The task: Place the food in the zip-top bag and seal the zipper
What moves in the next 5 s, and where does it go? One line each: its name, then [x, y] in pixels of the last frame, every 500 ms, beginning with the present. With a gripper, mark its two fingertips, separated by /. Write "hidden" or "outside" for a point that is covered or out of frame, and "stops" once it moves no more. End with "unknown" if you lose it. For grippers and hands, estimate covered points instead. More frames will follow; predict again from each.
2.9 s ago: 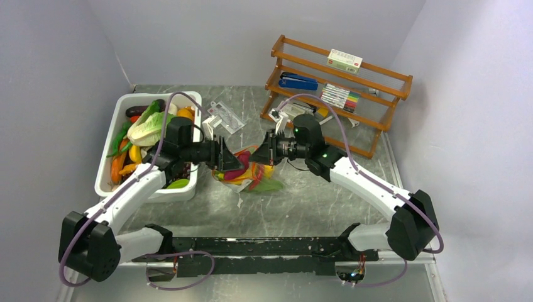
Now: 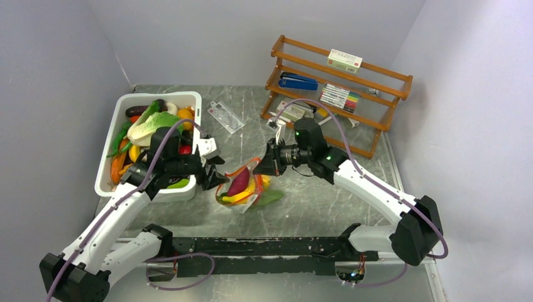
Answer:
clear zip-top bag with orange zipper: [247, 186] [247, 185] [248, 184] [248, 183] [249, 181] [249, 180] [250, 179] [250, 178] stops
yellow banana: [241, 194] [243, 192] [244, 190] [246, 188] [248, 186] [250, 184] [252, 182] [254, 180] [255, 178] [257, 176] [259, 174]
purple sweet potato: [239, 182] [240, 181] [241, 180] [242, 178] [242, 177] [243, 176] [244, 175] [245, 174] stops
flat green leafy vegetable: [267, 198] [267, 196] [267, 195] [266, 194] [266, 192] [265, 191] [265, 190] [264, 189] stops
round green fruit: [223, 198] [224, 197] [225, 196] [226, 195] [227, 194] [228, 193] [229, 192] [230, 191] stops
robot's left gripper: [225, 163]/[230, 179] [222, 164]/[229, 174] [220, 163]/[231, 170] [223, 161]/[225, 182] [219, 168]/[218, 188] [222, 177]/[219, 195] [226, 186]/[223, 202] [230, 189]/[227, 200] [229, 195]/[228, 198] [228, 190]/[228, 193] [226, 178]/[226, 181]
robot's right gripper: [253, 171]/[254, 171] [253, 168]/[253, 168] [252, 165]/[252, 164] [251, 174]/[251, 173] [253, 182]/[253, 181] [249, 186]/[249, 185] [246, 185]/[246, 185] [245, 185]/[245, 184] [245, 185]/[245, 185] [242, 178]/[242, 176] [254, 169]/[259, 160]

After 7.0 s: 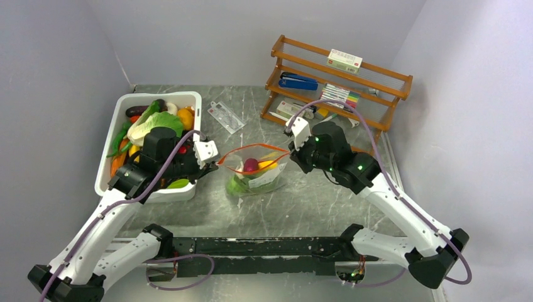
clear zip-top bag with orange zipper: [254, 170] [254, 173] [254, 175] [254, 177] [254, 179] [253, 180] [253, 182] [253, 183] [252, 185] stops
yellow banana: [266, 165] [267, 168] [268, 170] [269, 173] [267, 176] [264, 180] [262, 184] [259, 188] [256, 192] [254, 195] [251, 199]
purple sweet potato: [251, 166] [251, 168] [251, 170] [251, 172] [251, 174] [252, 177] [253, 179] [254, 181] [255, 183] [256, 186] [256, 188]
flat green leafy vegetable: [261, 179] [260, 181] [259, 182] [258, 183] [257, 185] [256, 186] [254, 187] [253, 188] [252, 190] stops
robot's left gripper: [217, 165]/[218, 167] [223, 165]/[223, 168] [225, 165]/[226, 167] [226, 165]/[227, 168] [225, 165]/[226, 167] [217, 144]/[225, 157] [211, 130]/[225, 145] [227, 120]/[241, 137] [253, 126]/[267, 142] [264, 139]/[278, 155] [267, 145]/[268, 147]
robot's right gripper: [291, 156]/[292, 156] [270, 165]/[282, 150] [233, 176]/[240, 151] [225, 173]/[229, 145] [227, 165]/[227, 163] [229, 159]/[229, 158] [252, 132]/[253, 131] [261, 128]/[261, 129] [266, 122]/[267, 124] [275, 123]/[275, 124] [285, 135]/[286, 136]

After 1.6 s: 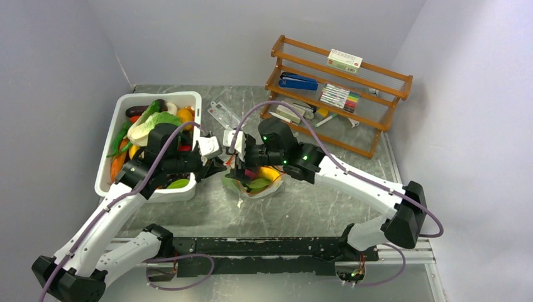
clear zip-top bag with orange zipper: [254, 178] [254, 179] [253, 181] [253, 182] [252, 184] [252, 185] [252, 187] [251, 188] [251, 189] stops
yellow banana: [269, 174] [266, 177] [264, 181] [261, 185] [258, 189] [256, 193] [253, 196] [251, 200] [248, 204] [245, 208] [243, 211]
purple sweet potato: [251, 173] [252, 175] [252, 177] [253, 179] [254, 182] [255, 184] [256, 186] [257, 188] [257, 191] [258, 193] [259, 195]
flat green leafy vegetable: [258, 184] [257, 185] [255, 186] [254, 187] [253, 189] [251, 190] [250, 191] [248, 193] [247, 194] stops
robot's left gripper: [226, 165]/[227, 168] [225, 165]/[226, 167] [213, 137]/[225, 152] [217, 130]/[230, 144] [231, 116]/[245, 133] [257, 128]/[271, 143] [265, 139]/[278, 154] [265, 146]/[266, 148] [258, 160]/[259, 162] [265, 153]/[271, 174] [251, 176]/[264, 193]
robot's right gripper: [225, 175]/[228, 150] [227, 165]/[227, 163] [230, 156]/[230, 155] [257, 129]/[258, 129] [262, 128]/[262, 129] [271, 120]/[271, 121] [277, 124]/[278, 125] [287, 136]/[287, 137] [287, 165]/[287, 165] [283, 163]/[283, 164] [280, 161]/[280, 162]

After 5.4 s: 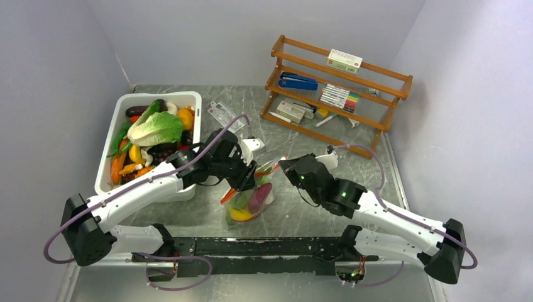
clear zip-top bag with orange zipper: [250, 194] [248, 192] [246, 190] [244, 190] [243, 190] [242, 190] [240, 190] stops
yellow banana: [241, 214] [239, 212] [237, 211] [235, 210] [234, 209] [232, 208] [231, 208] [229, 208] stops
purple sweet potato: [260, 197] [257, 196] [254, 195] [252, 195] [250, 195] [248, 195] [247, 196] [245, 196] stops
flat green leafy vegetable: [243, 198] [241, 194] [239, 191] [238, 189] [237, 188] [236, 187] [235, 187] stops
white garlic bulb: [268, 199] [267, 198] [265, 197] [263, 198] [262, 199] [260, 200] [259, 201] [257, 201] stops
robot's left gripper: [252, 181]/[256, 186] [252, 182]/[252, 184] [249, 179]/[249, 181] [248, 178]/[248, 180] [247, 178]/[247, 180] [242, 174]/[242, 176] [242, 174]/[242, 176] [252, 144]/[256, 166] [267, 157]/[267, 175] [274, 163]/[274, 177] [276, 167]/[276, 172]
robot's right gripper: [281, 161]/[282, 162] [274, 149]/[299, 142] [284, 157]/[295, 136] [281, 174]/[284, 152] [276, 174]/[277, 166] [277, 171]/[277, 167] [275, 171]/[275, 170] [270, 172]/[270, 171] stops

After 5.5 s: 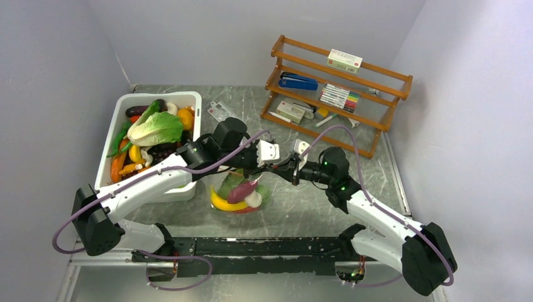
clear zip-top bag with orange zipper: [238, 189] [238, 188] [238, 188] [241, 187] [245, 185] [250, 181] [256, 177] [266, 173] [268, 170] [269, 166] [272, 140]
yellow banana: [226, 204] [224, 200] [224, 200] [226, 197] [231, 194] [237, 194] [245, 193] [256, 188] [259, 186] [259, 183] [258, 155]
purple sweet potato: [242, 191] [241, 189] [242, 188] [244, 186] [248, 185] [253, 184] [261, 181] [272, 176] [276, 173] [275, 170] [276, 145]
flat green leafy vegetable: [232, 184] [230, 182] [230, 181] [236, 179] [245, 176] [250, 173] [253, 171] [262, 169] [264, 167] [264, 163] [268, 136]
white garlic bulb: [253, 199] [252, 199] [252, 198] [253, 197] [258, 196] [264, 192] [273, 186] [283, 178] [286, 176] [285, 173] [286, 148]
round green fruit: [261, 194] [261, 196] [261, 196] [263, 198] [269, 197] [274, 190] [279, 180] hidden hidden hidden hidden
red chili pepper: [244, 209] [243, 209] [243, 209] [245, 208] [250, 206] [258, 202] [265, 197] [275, 189] [278, 187] [277, 184] [276, 158]
robot's left gripper: [272, 166]/[273, 169] [270, 166]/[270, 168] [270, 167]/[270, 169] [268, 165]/[269, 167] [255, 163]/[256, 165] [246, 160]/[246, 163] [235, 160]/[235, 162] [230, 163]/[231, 166] [228, 164]/[228, 167] [227, 164]/[228, 167] [236, 119]/[237, 121]
robot's right gripper: [269, 168]/[270, 167] [268, 170]/[269, 168] [264, 170]/[266, 166] [269, 166]/[269, 165] [270, 165]/[270, 164] [274, 160]/[275, 159] [281, 156]/[282, 155] [295, 148]/[296, 147] [304, 144]/[305, 144] [304, 144]/[305, 144] [306, 113]/[307, 112]

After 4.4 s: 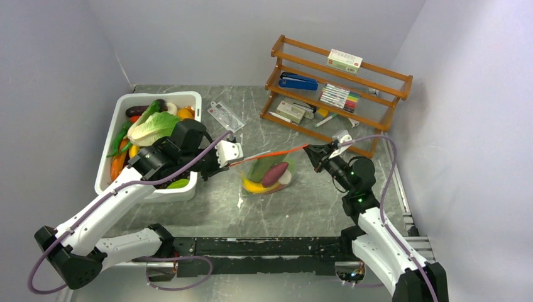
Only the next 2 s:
clear zip-top bag with orange zipper: [268, 170] [272, 138] [272, 161] [273, 168] [272, 183]
yellow banana: [259, 187] [257, 154] [263, 167] [256, 175] [250, 181]
purple sweet potato: [275, 174] [276, 142] [278, 168] hidden hidden
flat green leafy vegetable: [264, 167] [266, 135] [276, 151] [275, 160] [272, 176]
white garlic bulb: [285, 177] [286, 148] hidden hidden hidden
red chili pepper: [277, 188] [276, 158] hidden hidden hidden
robot's left gripper: [227, 165]/[228, 167] [235, 122]/[236, 125] [237, 173]/[237, 176] [242, 180]/[241, 189] [234, 158]/[242, 186]
robot's right gripper: [304, 144]/[305, 144] [305, 115]/[306, 115] [308, 152]/[308, 151] [318, 151]/[324, 150] [328, 137]/[353, 139]

